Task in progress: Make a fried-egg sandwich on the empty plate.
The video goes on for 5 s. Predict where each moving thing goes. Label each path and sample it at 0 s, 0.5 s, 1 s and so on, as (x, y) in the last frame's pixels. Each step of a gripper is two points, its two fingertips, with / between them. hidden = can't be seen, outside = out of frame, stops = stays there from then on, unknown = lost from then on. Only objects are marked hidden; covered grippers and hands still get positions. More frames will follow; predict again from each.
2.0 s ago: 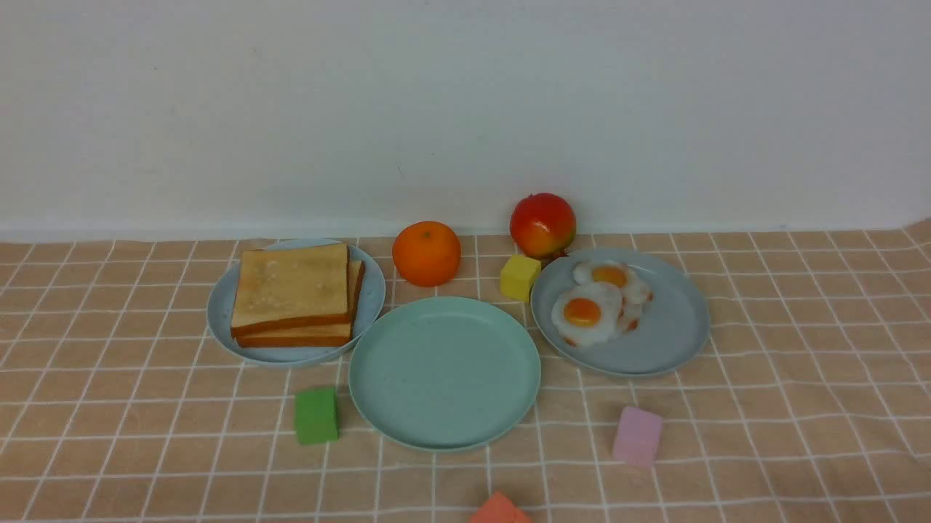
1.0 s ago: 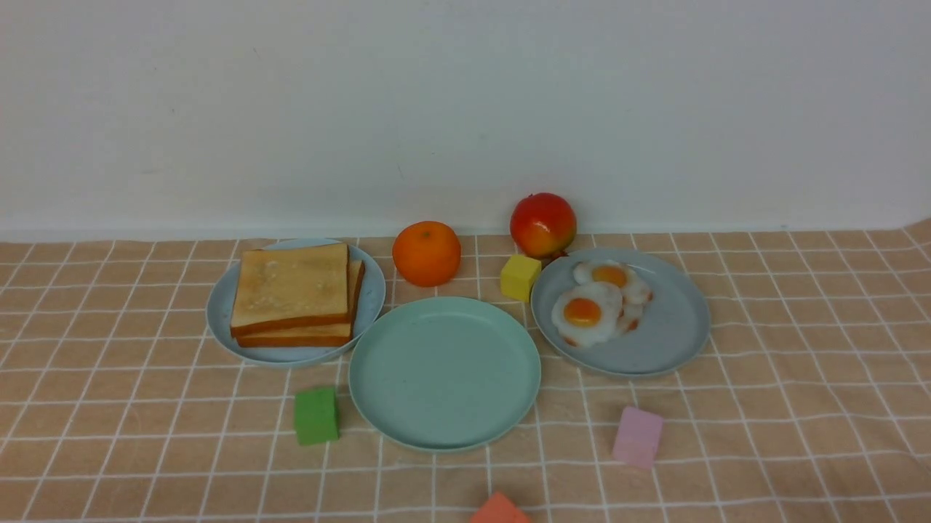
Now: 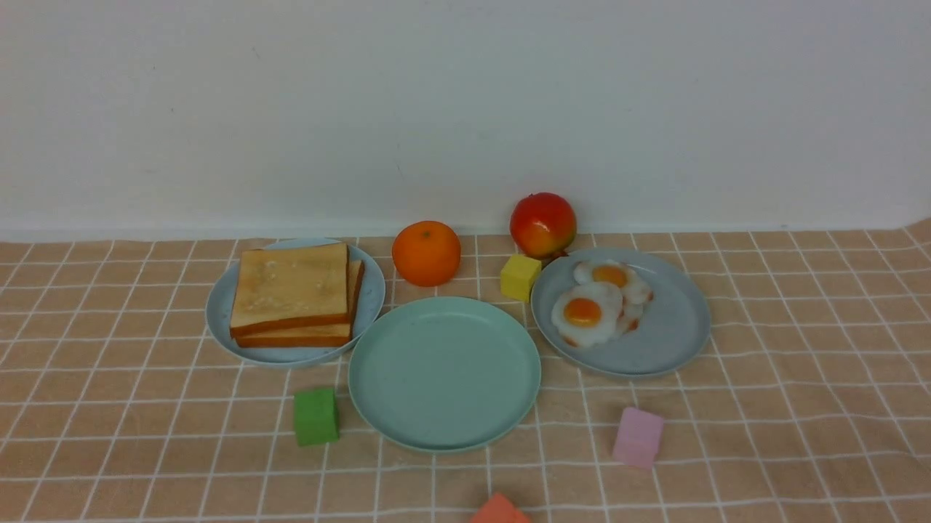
slice of toast: (291, 288) (291, 288) (291, 288) (291, 288) (291, 288) (291, 288) (320, 294) (393, 310) (441, 345) (451, 372) (451, 372)
robot's left gripper: outside outside (59, 256)/(95, 239) (172, 295)/(200, 279) (208, 267)/(234, 258) (229, 307)/(264, 293) (241, 277)/(246, 275) (324, 262)/(330, 259) (394, 369)/(401, 365) (376, 369)/(421, 352) (322, 274)/(356, 269)
robot's right gripper: outside outside outside (734, 387)/(761, 383) (618, 432)/(631, 409) (619, 459)/(630, 434) (619, 472)/(630, 445) (620, 478)/(630, 449) (621, 476)/(630, 447) (619, 459)/(631, 433) (636, 276)/(660, 268)

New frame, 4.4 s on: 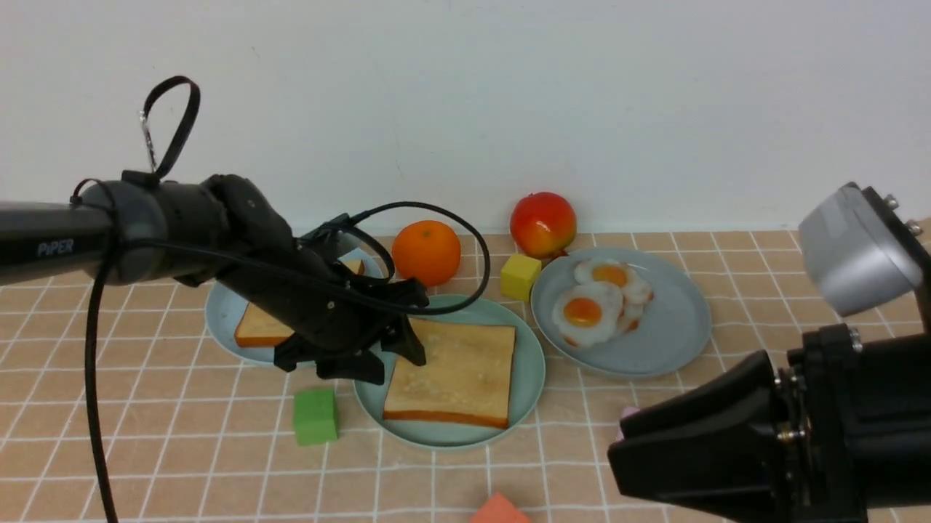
fried egg: (586, 314) (586, 314) (586, 314) (586, 314) (586, 314) (586, 314) (586, 314) (586, 314) (585, 313) (582, 313) (557, 300)
robot's left gripper: (387, 373)/(424, 357) (328, 284)/(375, 277) (235, 428)/(235, 428) (229, 473)/(229, 473) (296, 462)/(296, 462) (302, 430)/(302, 430) (298, 412)/(299, 412) (297, 413)/(299, 413) (294, 417)/(296, 418) (292, 426)/(296, 427) (289, 430)/(295, 432)
robot's right gripper: (620, 472)/(630, 443) (631, 312)/(653, 300) (573, 195)/(598, 191) (649, 245)/(670, 239) (650, 266)/(670, 263) (656, 295)/(677, 289) (637, 244)/(667, 249) (614, 286)/(648, 303) (597, 298)/(626, 316) (610, 310)/(617, 315) (588, 256)/(595, 259)

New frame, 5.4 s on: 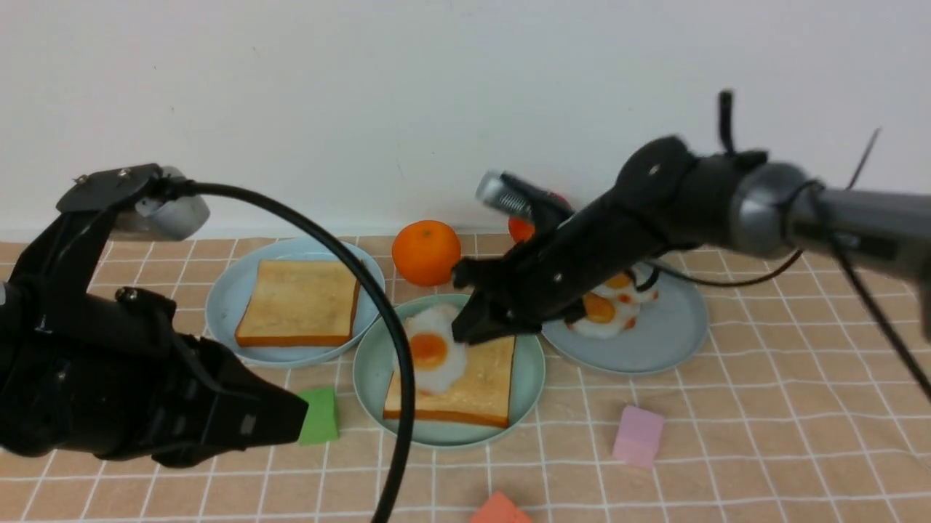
slice of toast: (301, 304) (301, 304) (301, 304) (301, 304) (293, 274) (352, 279) (458, 353) stops
fried egg: (432, 349) (435, 362) (438, 372) (438, 372) (438, 372) (438, 372) hidden (438, 372) stops
robot's left gripper: (288, 417)/(295, 419) (266, 382)/(276, 385) (233, 248)/(244, 244) (221, 289)/(256, 279) (238, 302)/(239, 302) (347, 309)/(347, 309) (401, 367)/(405, 365) (352, 343)/(392, 328) (319, 310)/(335, 309) outside outside
robot's right gripper: (458, 331)/(466, 333) (479, 280)/(527, 277) (617, 239)/(621, 234) (745, 452)/(745, 452) (744, 452)/(745, 450) (738, 425)/(739, 423) (741, 448)/(742, 443) (760, 395)/(763, 390) (878, 458)/(884, 454) (898, 508)/(907, 503) (896, 510)/(906, 505)

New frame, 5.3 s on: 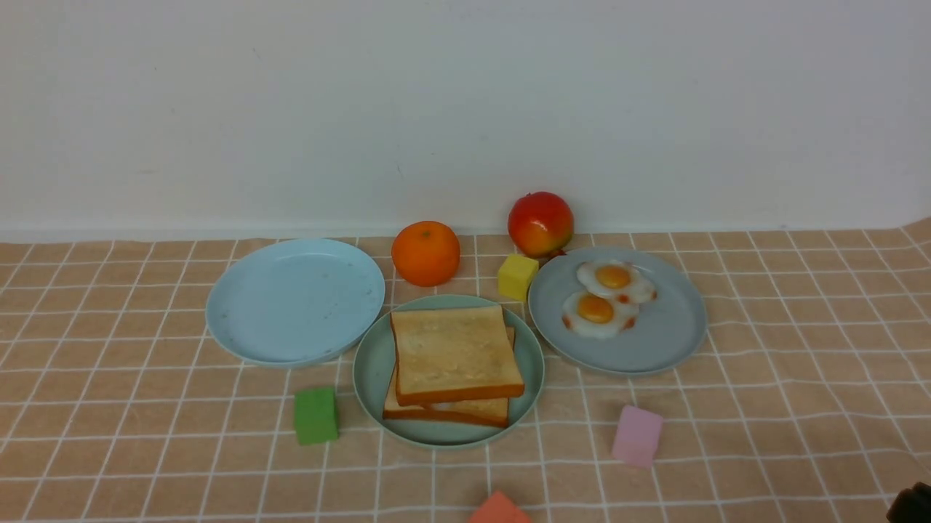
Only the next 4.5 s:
robot's right gripper: (895, 511)/(907, 505) (895, 511)/(907, 504) (894, 512)/(908, 505) (893, 512)/(908, 504) outside/(930, 515) outside outside stops

